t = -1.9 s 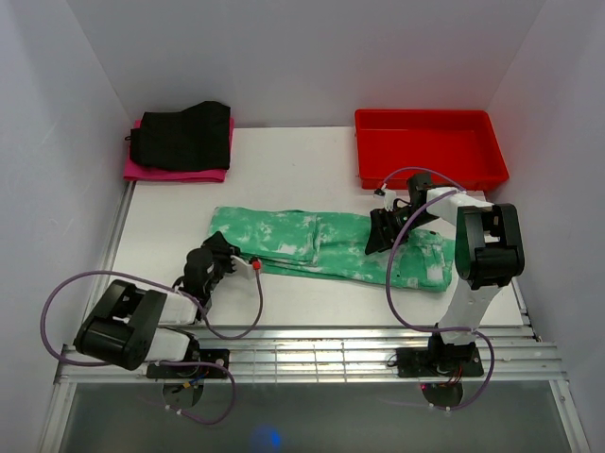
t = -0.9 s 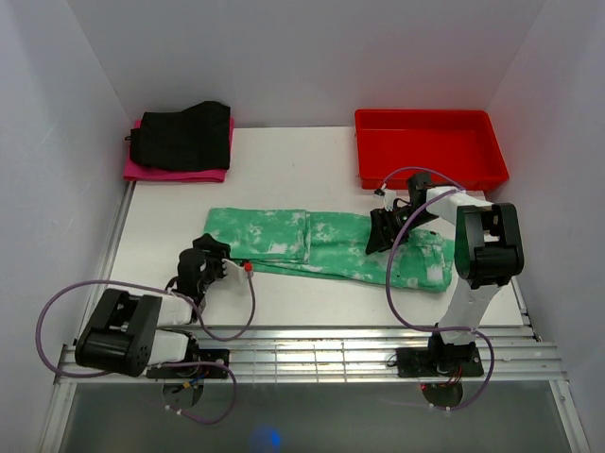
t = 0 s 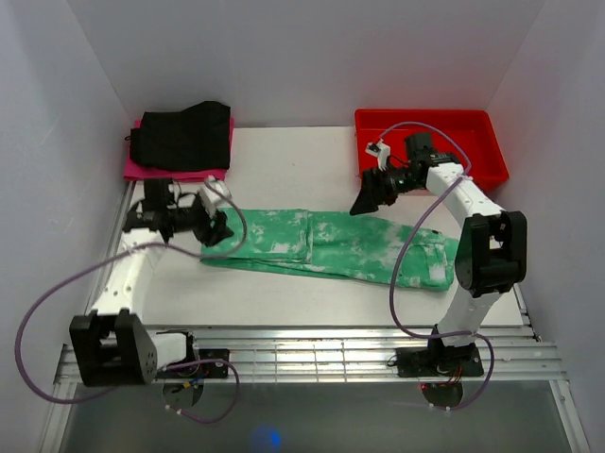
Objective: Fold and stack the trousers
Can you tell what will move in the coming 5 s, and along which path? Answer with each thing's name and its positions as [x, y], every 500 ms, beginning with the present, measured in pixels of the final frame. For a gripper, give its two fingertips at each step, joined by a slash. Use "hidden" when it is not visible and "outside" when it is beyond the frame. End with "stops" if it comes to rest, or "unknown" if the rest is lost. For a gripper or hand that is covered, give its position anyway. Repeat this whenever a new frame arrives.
green tie-dye trousers: [327, 246] [327, 246] [327, 246] [327, 246] [327, 246] [327, 246] [327, 246] [322, 246] [307, 238] [302, 232] [299, 233]
robot's left gripper: [224, 219]/[234, 234] [225, 230]/[229, 221] [214, 239]/[215, 229] [220, 252]/[219, 242] [195, 229]/[199, 222] [191, 236]/[197, 231] [209, 240]/[212, 235] [202, 228]/[202, 228] [206, 198]/[206, 198] [205, 185]/[205, 185] [233, 184]/[233, 184]
robot's right gripper: [349, 214]/[362, 208] [285, 228]/[292, 227] [289, 244]/[295, 243] [288, 260]/[293, 257] [292, 267]/[297, 264] [310, 249]/[317, 246] [311, 252]/[317, 250] [307, 251]/[311, 250] [283, 241]/[288, 239] [295, 223]/[298, 223] [268, 234]/[269, 234]

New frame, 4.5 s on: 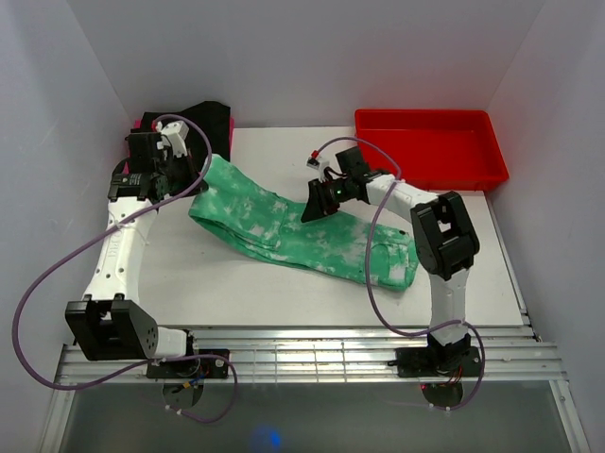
green tie-dye trousers: [302, 232] [299, 233] [312, 237] [314, 239] [322, 242] [326, 244] [328, 243] stops
robot's left gripper: [205, 185]/[205, 185] [228, 182]/[228, 182] [258, 192]/[258, 192] [276, 198]/[276, 198] [312, 221]/[312, 221] [352, 239]/[352, 239] [374, 249]/[374, 249] [379, 250]/[383, 250] [374, 241]/[400, 242] [303, 209]/[320, 207] [299, 246]/[310, 242]
robot's right gripper: [301, 220]/[304, 219] [269, 234]/[269, 234] [319, 207]/[321, 206] [396, 254]/[415, 257] [393, 261]/[393, 261] [386, 258]/[386, 258] [383, 258]/[383, 258] [381, 258]/[381, 258] [388, 252]/[393, 255] [386, 216]/[399, 216] [351, 264]/[360, 264]

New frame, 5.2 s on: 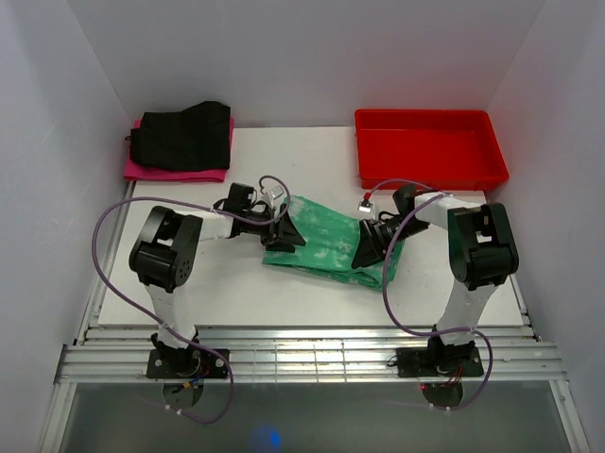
green tie-dye trousers: [331, 243] [331, 243] [331, 243] [331, 243] [331, 246] [329, 246] [327, 247] [328, 249] [332, 237] [305, 176] [250, 122]
robot's left gripper: [295, 249]/[305, 243] [252, 213]/[257, 207] [225, 228]/[231, 216] [224, 237]/[232, 224] [244, 245]/[253, 231] [271, 241]/[279, 223] [279, 238]/[282, 221] [281, 236]/[283, 224] [289, 223]/[289, 221] [277, 141]/[278, 142] [228, 109]/[229, 109]
robot's right gripper: [352, 267]/[361, 266] [322, 235]/[331, 219] [278, 273]/[282, 254] [280, 253]/[281, 253] [278, 235]/[278, 235] [271, 237]/[272, 237] [271, 235]/[271, 235] [270, 238]/[270, 238] [280, 217]/[293, 191] [347, 201]/[366, 184] [344, 202]/[362, 185]

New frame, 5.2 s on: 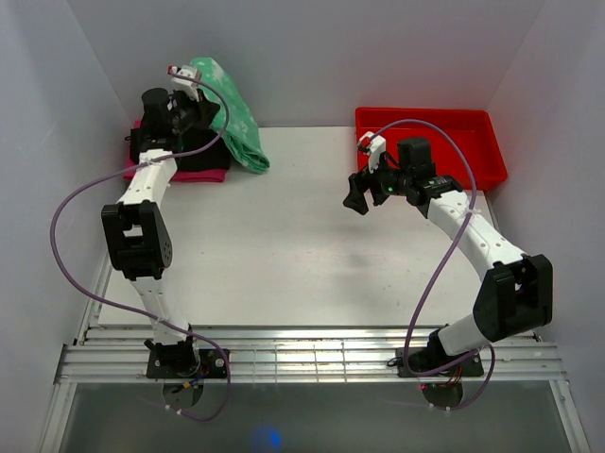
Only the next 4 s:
green tie-dye trousers: [231, 117] [232, 109] [233, 102] [209, 110] [195, 121] [186, 129] [181, 134] stops
robot's left gripper: [218, 104]/[219, 105] [220, 92]/[221, 93] [218, 81]/[219, 82] [183, 94]/[184, 95] [154, 107]/[156, 108] [145, 135]/[146, 136] [117, 134]/[144, 139] [98, 139]/[129, 141] [156, 199]/[183, 204]
robot's right gripper: [344, 202]/[362, 185] [343, 202]/[361, 186] [343, 204]/[361, 187] [342, 205]/[360, 189] [341, 208]/[358, 192] [340, 210]/[357, 194] [341, 210]/[358, 195] [354, 201]/[373, 187] [397, 212]/[420, 203]

